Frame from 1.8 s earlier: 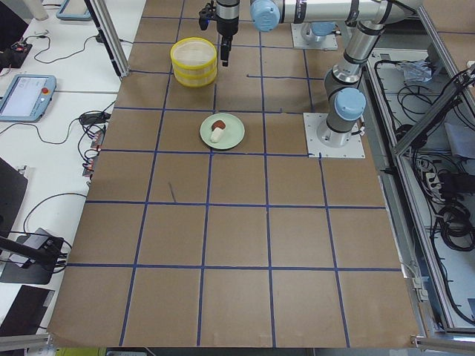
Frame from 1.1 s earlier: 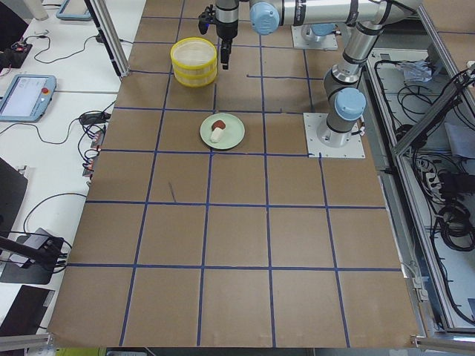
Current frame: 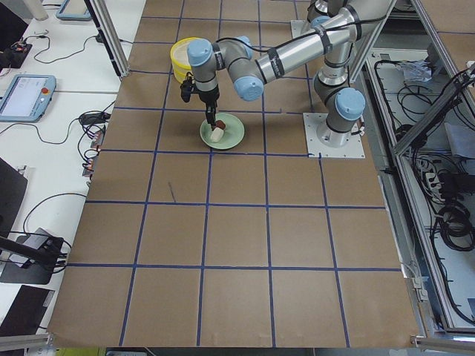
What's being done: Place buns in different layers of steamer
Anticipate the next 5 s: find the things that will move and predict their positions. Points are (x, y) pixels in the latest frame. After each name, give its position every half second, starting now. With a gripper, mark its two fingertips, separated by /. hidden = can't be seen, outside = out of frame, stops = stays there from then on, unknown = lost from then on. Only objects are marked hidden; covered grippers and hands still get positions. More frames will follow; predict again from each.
white bun: (217, 135) (217, 135) (217, 135) (216, 135) (215, 133) (208, 123) (212, 114) (216, 104) (219, 94) (212, 77) (206, 60)
yellow steamer layer: (194, 56) (194, 56) (194, 56) (194, 56) (194, 56) (194, 56) (195, 55) (197, 53) (198, 50) (199, 28) (200, 6)
robot's left gripper: (215, 124)/(216, 107) (210, 138)/(211, 121) (216, 139)/(217, 123) (217, 138)/(217, 127) (215, 132)/(215, 131) (208, 118)/(209, 117) (216, 99)/(217, 99) (220, 94)/(220, 94) (218, 91)/(218, 90) (210, 67)/(210, 66) (205, 56)/(205, 55)
robot's right gripper: outside outside outside (206, 19)/(210, 9) (201, 38)/(205, 27) (199, 42)/(203, 31) (199, 44)/(202, 37) (203, 42)/(204, 41) (204, 32)/(204, 31) (202, 6)/(202, 5) outside

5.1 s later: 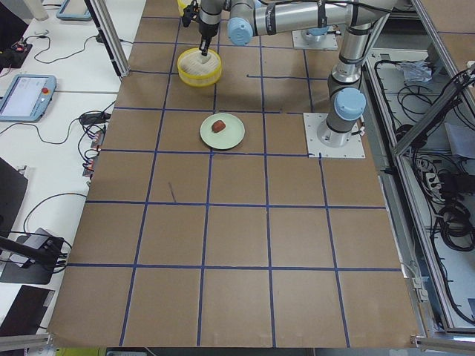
white bun: (205, 58) (204, 61) (203, 65) (202, 67) (202, 67) (202, 67) hidden hidden hidden hidden hidden
yellow steamer layer: (200, 3) (200, 3) (200, 3) (200, 5) (198, 14) (196, 23) (197, 36) (199, 50) (199, 52) stops
robot's left gripper: (204, 55)/(204, 55) (201, 49)/(201, 48) (200, 51)/(200, 50) (199, 56)/(200, 53) (197, 58)/(202, 44) (193, 52)/(198, 35) (210, 58)/(214, 41) (212, 59)/(216, 41) (217, 68)/(222, 52) (217, 96)/(223, 82) (209, 116)/(215, 102)
robot's right gripper: outside outside outside outside outside (205, 10)/(206, 9) (206, 28)/(207, 27) (209, 38)/(209, 37) (207, 40)/(208, 39) stops

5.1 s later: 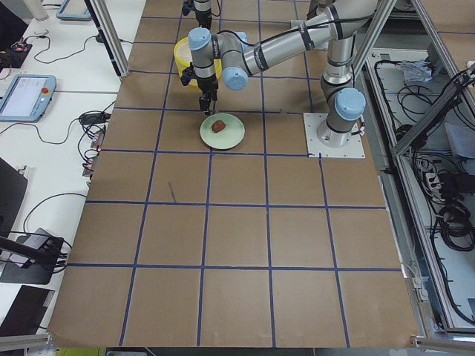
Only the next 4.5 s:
brown bun: (218, 126) (218, 126) (215, 123) (211, 120) (202, 85) (193, 53) (191, 55) (188, 56) stops
robot's left gripper: (209, 117)/(215, 104) (209, 126)/(215, 113) (215, 130)/(218, 124) (210, 122)/(210, 122) (198, 85)/(199, 84) (192, 54)/(192, 53) (191, 51)/(191, 48) (193, 55)/(194, 41) (193, 71)/(199, 56) (202, 74)/(207, 60)
robot's right gripper: (206, 42)/(207, 41) (208, 44)/(208, 43) (206, 44)/(209, 40) (200, 16)/(206, 6) outside outside outside stops

